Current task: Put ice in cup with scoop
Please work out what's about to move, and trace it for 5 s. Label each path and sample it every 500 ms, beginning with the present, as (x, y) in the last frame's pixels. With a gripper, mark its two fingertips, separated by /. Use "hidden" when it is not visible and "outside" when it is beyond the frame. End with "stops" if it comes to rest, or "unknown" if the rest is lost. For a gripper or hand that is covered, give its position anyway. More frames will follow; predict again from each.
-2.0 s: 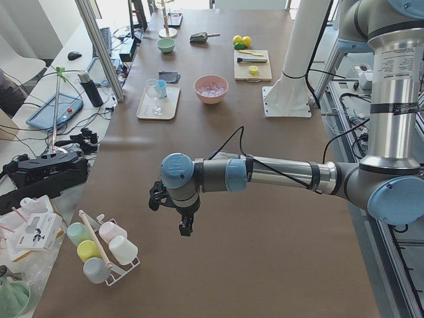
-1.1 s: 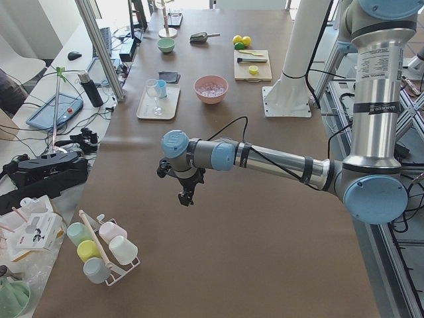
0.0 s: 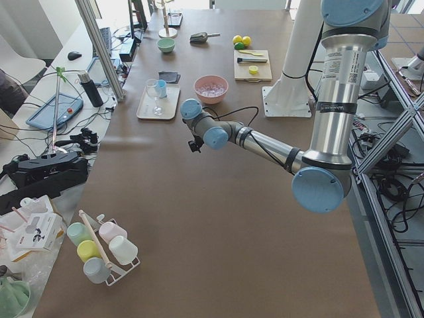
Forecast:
robot's left gripper: (200, 152)/(216, 143) (204, 137)/(220, 130) (206, 135)/(221, 129) (206, 130)/(222, 125) (210, 120)/(225, 120) (210, 115)/(225, 116) (209, 109)/(223, 111) stops
robot's right gripper: (214, 8)/(214, 3) (212, 15)/(213, 10) (211, 27)/(212, 22) (211, 34)/(213, 29) (213, 39)/(215, 34) (215, 42)/(216, 37) (216, 43)/(216, 40) (216, 42)/(216, 41) (217, 42)/(217, 41) (218, 39)/(218, 38) (216, 33)/(215, 32)

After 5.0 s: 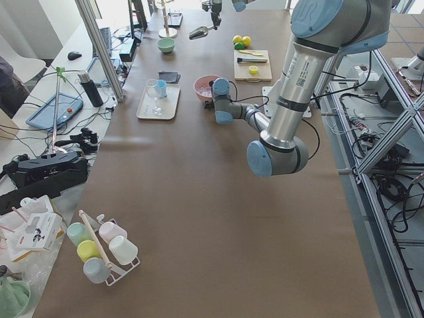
metal ice scoop: (200, 32) (199, 31) (199, 31) (205, 35) (210, 40) (214, 46) (214, 52) (213, 59) (212, 65) (211, 69) (210, 72)
robot's left gripper: (209, 109)/(224, 108) (209, 109)/(224, 108) (209, 109)/(224, 108) (207, 108)/(221, 107) (203, 109)/(218, 108) stops
robot's right gripper: (216, 33)/(215, 32) (216, 28)/(215, 27) (212, 26)/(210, 25) (215, 24)/(212, 23) (219, 30)/(216, 29) (221, 28)/(218, 28) (218, 32)/(215, 32) (216, 42)/(212, 41) (215, 46)/(212, 46) (215, 48)/(211, 48) (213, 54)/(210, 54)

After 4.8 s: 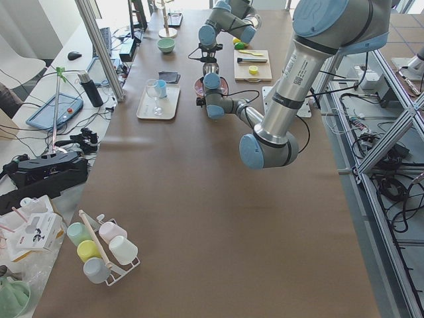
metal ice scoop: (211, 72) (209, 73) (208, 75) (208, 77) (208, 78) (209, 80) stops
robot's right gripper: (214, 52)/(211, 52) (213, 55)/(209, 55) (212, 58)/(209, 58) (212, 60)/(208, 60) (213, 62)/(210, 62) (213, 66)/(210, 66) (213, 69)/(210, 68) stops

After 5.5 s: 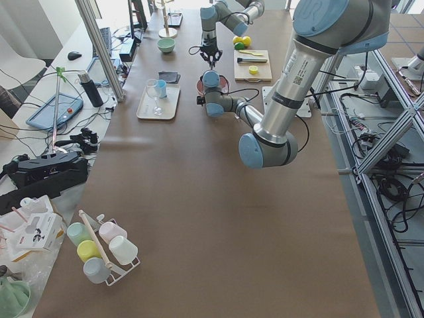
metal ice scoop: (211, 77) (207, 74) (198, 69) (189, 64) (180, 60) (169, 61) (167, 63) (166, 64) stops
robot's left gripper: (202, 105)/(217, 104) (202, 105)/(217, 104) (202, 105)/(217, 103) (202, 104)/(216, 102) (198, 102)/(213, 101) (195, 101)/(211, 99) (199, 100)/(215, 97) (206, 105)/(222, 102) (204, 102)/(221, 98) (192, 112)/(209, 107) (179, 147)/(195, 134)
robot's right gripper: (215, 69)/(212, 69) (213, 65)/(209, 65) (212, 61)/(209, 62) (207, 56)/(204, 56) (194, 52)/(192, 51) (184, 54)/(182, 53) (179, 55)/(177, 55) (180, 56)/(178, 55) (180, 54)/(178, 53) stops

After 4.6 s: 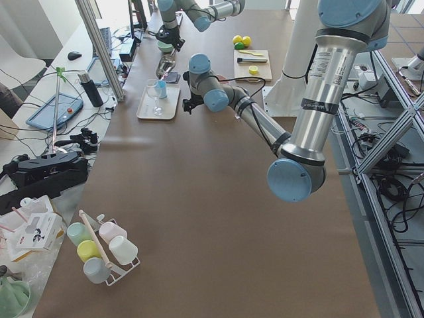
metal ice scoop: (166, 66) (166, 66) (166, 66) (167, 66) (169, 59) (173, 45) (183, 34) (193, 24) (196, 31) (199, 38) (201, 42)
robot's left gripper: (189, 114)/(207, 109) (178, 154)/(194, 140) (176, 197)/(186, 176) (180, 226)/(187, 202) (195, 243)/(197, 218) (197, 245)/(198, 220) (195, 245)/(197, 221) (194, 244)/(197, 220) (193, 228)/(197, 205) stops
robot's right gripper: (180, 53)/(177, 52) (179, 53)/(176, 52) (179, 52)/(176, 51) (179, 51)/(176, 50) (180, 49)/(177, 48) (188, 36)/(185, 34) (205, 27)/(204, 25) (210, 28)/(210, 26) (212, 38)/(212, 36) (215, 42)/(215, 41) (216, 43)/(216, 42)

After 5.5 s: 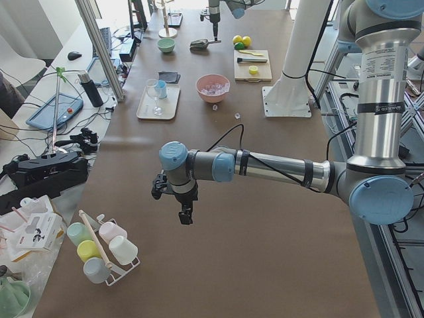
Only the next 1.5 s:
robot's right gripper: (217, 44)/(217, 38) (215, 33)/(215, 27) (216, 16)/(214, 11) (219, 11)/(218, 6)

